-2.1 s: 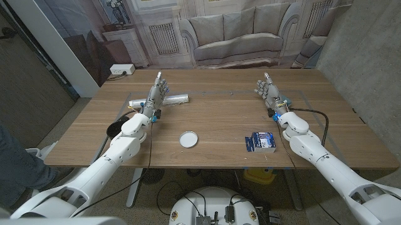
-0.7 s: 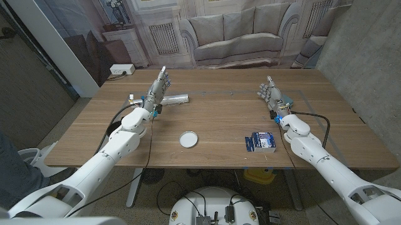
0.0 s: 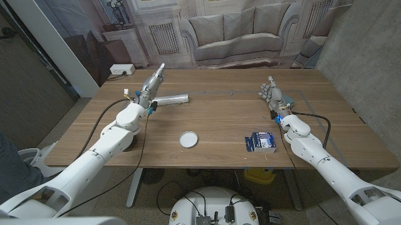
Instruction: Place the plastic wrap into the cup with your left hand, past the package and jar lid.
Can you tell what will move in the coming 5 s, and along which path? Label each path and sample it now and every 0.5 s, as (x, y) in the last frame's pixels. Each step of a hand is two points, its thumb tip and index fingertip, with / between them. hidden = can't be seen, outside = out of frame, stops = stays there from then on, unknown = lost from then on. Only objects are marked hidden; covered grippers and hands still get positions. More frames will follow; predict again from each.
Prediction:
left robot hand: (164, 64)/(163, 71) (163, 63)/(160, 67) (164, 61)/(158, 64) (165, 63)/(157, 63) (167, 65)/(156, 62) (169, 69)/(155, 62) (169, 71)/(154, 63) (169, 74)/(154, 64) (171, 77)/(155, 66) (171, 79)/(156, 67) (172, 82)/(157, 69)

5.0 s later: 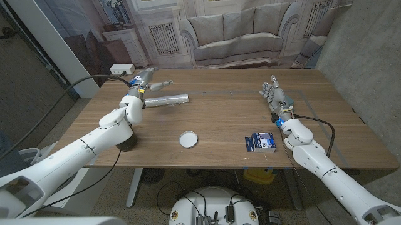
left robot hand: (172, 82)/(157, 69) (174, 85)/(159, 71) (175, 89)/(161, 73) (175, 92)/(164, 75) (174, 96)/(163, 78) (172, 99)/(162, 81) (172, 101)/(164, 83) (172, 101)/(164, 82) (172, 102)/(164, 81) stops
right robot hand: (273, 76)/(264, 83) (279, 74)/(270, 81) (283, 73)/(273, 80) (287, 72)/(277, 79) stops

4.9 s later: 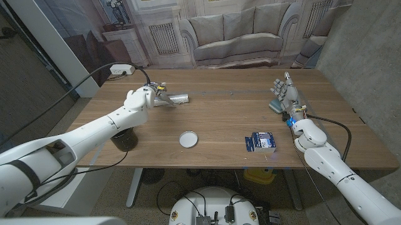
left robot hand: (173, 104)/(165, 84) (174, 106)/(167, 85) (175, 108)/(168, 86) (175, 107)/(170, 86) (174, 108)/(171, 87) (174, 109)/(171, 87) (175, 109)/(173, 86) (174, 107)/(172, 84) (173, 103)/(171, 81) (173, 100)/(169, 78) (172, 96)/(167, 74)
right robot hand: (286, 72)/(276, 80) (287, 73)/(277, 81) (287, 74)/(277, 81) (288, 74)/(278, 82) (289, 74)/(278, 82) (289, 75)/(278, 82) (290, 75)/(279, 83) (290, 74)/(278, 82) (291, 73)/(279, 80) (294, 72)/(282, 79) (296, 71)/(284, 77)

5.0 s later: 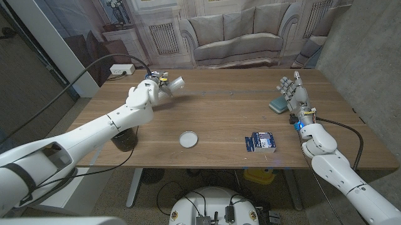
plastic wrap roll: (158, 94) (157, 91) (158, 89) (157, 87) (155, 85) (156, 81) (158, 78) (156, 75) (154, 72) (150, 70) (143, 70)
left robot hand: (172, 96)/(167, 74) (171, 93)/(165, 72) (171, 91)/(164, 69) (169, 88)/(160, 66) (168, 84)/(159, 64) (168, 80)/(160, 63) (169, 76)/(160, 60) (166, 73)/(157, 57) (163, 70)/(155, 54) (159, 69)/(150, 53) (152, 69)/(143, 52)
right robot hand: (296, 71)/(284, 77) (296, 70)/(284, 76) (296, 69)/(284, 74) (296, 67)/(284, 73) (296, 67)/(284, 73) (299, 68)/(287, 73) (302, 68)/(290, 73) (305, 66)/(292, 72) (307, 65)/(294, 71) stops

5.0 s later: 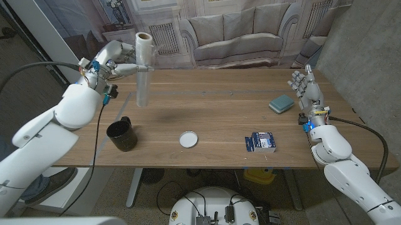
plastic wrap roll: (143, 70) (140, 73) (137, 76) (130, 78) (122, 79) (113, 83) (107, 85) (108, 87) (111, 91) (114, 96) (114, 102)
left robot hand: (152, 69)/(143, 52) (149, 73)/(139, 55) (145, 76)/(135, 58) (140, 77)/(128, 58) (132, 78)/(119, 58) (123, 81)/(110, 61) (117, 83)/(105, 63) (118, 84)/(105, 66) (120, 88)/(108, 71) (122, 92)/(109, 76) (122, 97)/(109, 81)
right robot hand: (308, 65)/(296, 72) (310, 66)/(298, 73) (313, 67)/(301, 74) (314, 67)/(303, 74) (316, 70)/(304, 76) stops

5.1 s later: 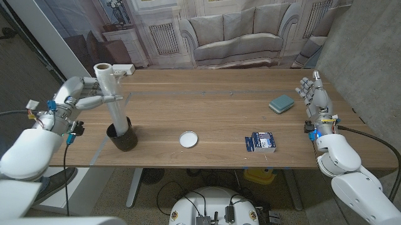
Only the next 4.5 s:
plastic wrap roll: (114, 103) (114, 107) (116, 111) stops
left robot hand: (122, 97)/(108, 83) (122, 101)/(108, 86) (123, 105)/(110, 92) (125, 109)/(111, 97) (124, 110)/(111, 98) (122, 110)/(108, 99) (120, 108)/(106, 98) (118, 104)/(105, 95) (118, 103)/(105, 95) (117, 103)/(103, 93)
right robot hand: (316, 71)/(305, 79) (313, 71)/(303, 79) (312, 71)/(302, 79) (310, 71)/(301, 79) (309, 70)/(299, 78) (308, 70)/(299, 78) stops

